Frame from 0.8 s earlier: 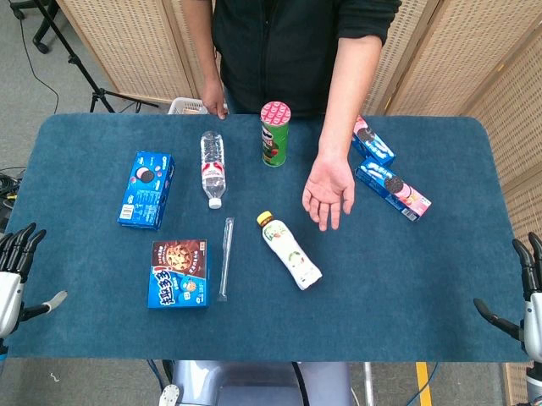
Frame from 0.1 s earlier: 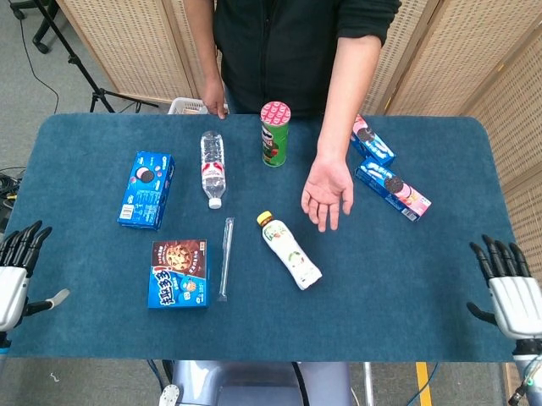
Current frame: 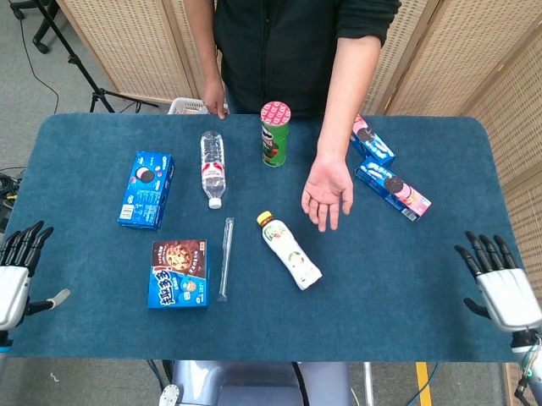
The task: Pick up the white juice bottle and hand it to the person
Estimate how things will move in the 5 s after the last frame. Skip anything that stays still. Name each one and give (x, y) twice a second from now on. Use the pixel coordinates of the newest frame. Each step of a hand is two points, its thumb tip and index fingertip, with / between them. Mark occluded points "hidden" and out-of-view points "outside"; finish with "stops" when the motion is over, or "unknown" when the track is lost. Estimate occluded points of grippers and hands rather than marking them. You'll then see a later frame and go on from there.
white juice bottle with yellow cap: (290, 252) (290, 252) (290, 252) (290, 252) (290, 252) (291, 252) (302, 258) (326, 267) (369, 266) (419, 248) (436, 223)
left robot hand: (69, 291)/(53, 228) (73, 287)/(59, 225) (75, 285)/(64, 223) (76, 284)/(65, 222) (76, 283)/(65, 222) (78, 284)/(68, 223) (80, 287)/(71, 225) stops
right robot hand: (464, 299)/(456, 246) (392, 285)/(379, 261) (333, 281)/(316, 268) (296, 283)/(274, 268) (294, 277)/(268, 262) (300, 275)/(279, 265) (314, 280)/(293, 275) (339, 292)/(315, 286) (380, 297)/(352, 281) (424, 279)/(396, 252) (440, 259)/(417, 220)

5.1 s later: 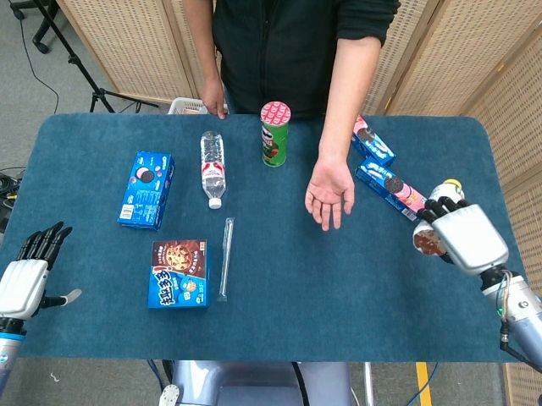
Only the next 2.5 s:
white juice bottle with yellow cap: (438, 218) (450, 188) (391, 197) (321, 202) (310, 194) (335, 195)
right robot hand: (442, 256)/(420, 214) (445, 224)/(435, 178) (396, 225)/(384, 181) (328, 223)/(316, 185) (317, 209)/(309, 177) (341, 210)/(335, 180)

